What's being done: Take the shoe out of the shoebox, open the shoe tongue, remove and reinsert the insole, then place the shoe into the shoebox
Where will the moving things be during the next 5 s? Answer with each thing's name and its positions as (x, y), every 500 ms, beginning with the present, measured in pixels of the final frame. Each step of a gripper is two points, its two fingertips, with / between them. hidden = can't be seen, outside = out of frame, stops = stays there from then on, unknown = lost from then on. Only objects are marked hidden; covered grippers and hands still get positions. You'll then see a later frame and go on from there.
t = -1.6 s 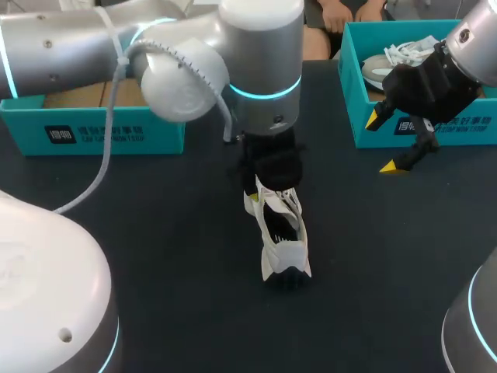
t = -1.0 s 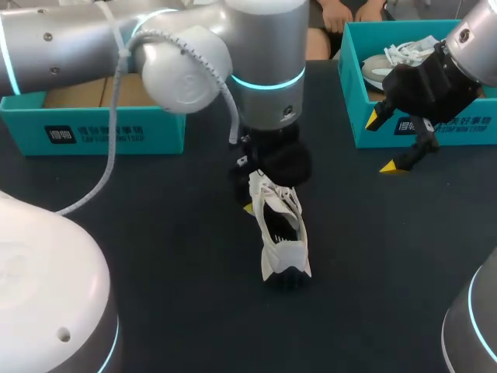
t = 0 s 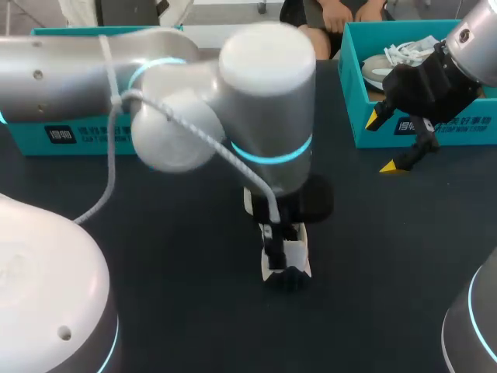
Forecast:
white sneaker with black logo: (279, 224) (279, 224) (279, 224) (279, 224) (272, 202) (261, 167) (250, 131) (245, 108) (228, 89) (179, 67) (111, 51)
robot's left gripper: (274, 225)/(275, 266) (282, 240)/(289, 281) (284, 241)/(291, 281) (289, 260)/(293, 287) (288, 277)/(290, 285) (271, 251)/(272, 258) (254, 193)/(255, 200) (254, 164)/(255, 171) (227, 135)/(227, 142) (162, 111)/(158, 116) (90, 87)/(85, 92)

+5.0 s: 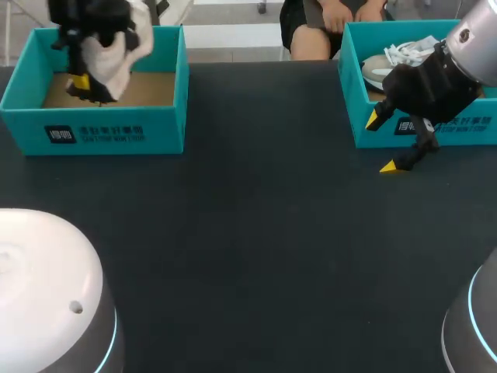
white sneaker with black logo: (111, 51) (69, 41) (42, 36) (36, 38) (30, 40) (39, 42) (48, 44) (57, 45) (58, 59) (62, 64) (71, 56)
robot's left gripper: (90, 87)/(85, 92) (23, 67)/(18, 72) (20, 67)/(15, 71) (13, 66)/(8, 70) (8, 73)/(4, 77) (8, 75)/(3, 79) outside outside outside outside outside

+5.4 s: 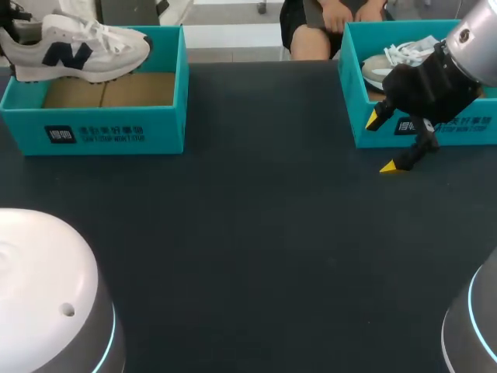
white sneaker with black logo: (78, 50) (88, 62) (95, 73) (96, 82) (94, 91) (95, 98) (97, 103) stops
robot's left gripper: (12, 57)/(4, 56) (29, 70)/(21, 70) (36, 82)/(29, 82) (37, 92)/(29, 92) (37, 105)/(29, 105) (35, 115)/(27, 114) (41, 125)/(34, 124) (48, 128)/(31, 126) (46, 118)/(28, 116) (41, 116)/(23, 114) (49, 112)/(19, 109)

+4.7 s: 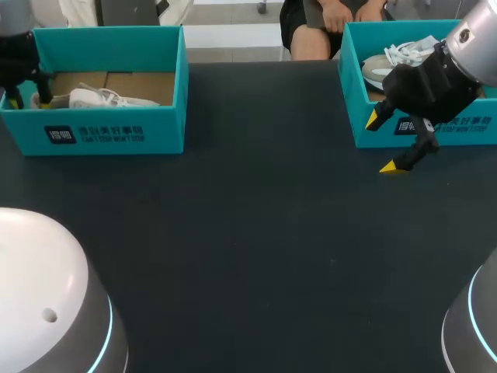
robot's left gripper: (44, 115)/(23, 113) (46, 106)/(15, 104) (30, 81)/outside (17, 75)/outside stops
robot's right gripper: (383, 174)/(370, 136) (383, 174)/(370, 136) (383, 174)/(370, 136) (383, 168)/(373, 129) (403, 102)/(413, 71) (401, 102)/(412, 71) (404, 99)/(418, 69) (432, 76)/(459, 60) (458, 48)/(490, 39) (456, 43)/(488, 35) (468, 41)/outside

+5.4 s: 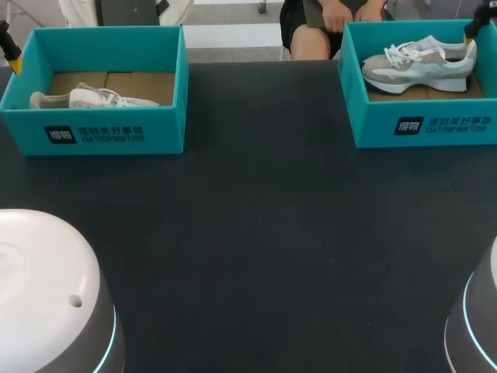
beige and white sneaker: (419, 67) (419, 67) (419, 67) (419, 67) (419, 67) (420, 63) (421, 58) (425, 43) (424, 15) (422, 4) (425, 5)
robot's right gripper: (466, 47)/outside (459, 42)/(494, 41) (458, 46)/(495, 47) (461, 48)/(483, 48) (462, 54)/(483, 52) (459, 64)/(480, 61) (468, 66)/(473, 65) (483, 44)/(488, 43) (486, 13)/(491, 11) outside (494, 2)/outside

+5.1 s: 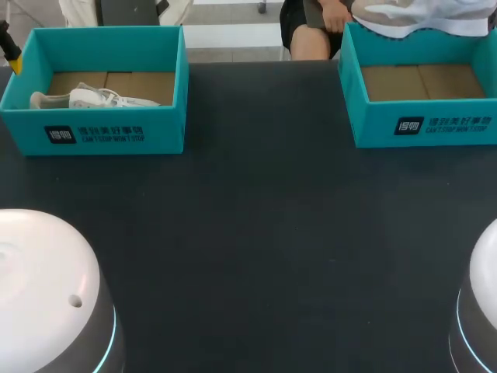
beige and white sneaker: (426, 6) (405, 27) (370, 48) (346, 65) (330, 80) (313, 96) (269, 153) (264, 179) (264, 186) (262, 212) (261, 232)
robot's right gripper: (494, 2)/outside (474, 29)/(480, 27) (445, 49)/(451, 47) (422, 63)/(429, 61) (422, 63)/(429, 60) (392, 93)/(399, 91) (354, 152)/(361, 150) (349, 178)/(355, 176) (344, 190)/(351, 188) (338, 222)/(344, 221) (332, 231)/(337, 230)

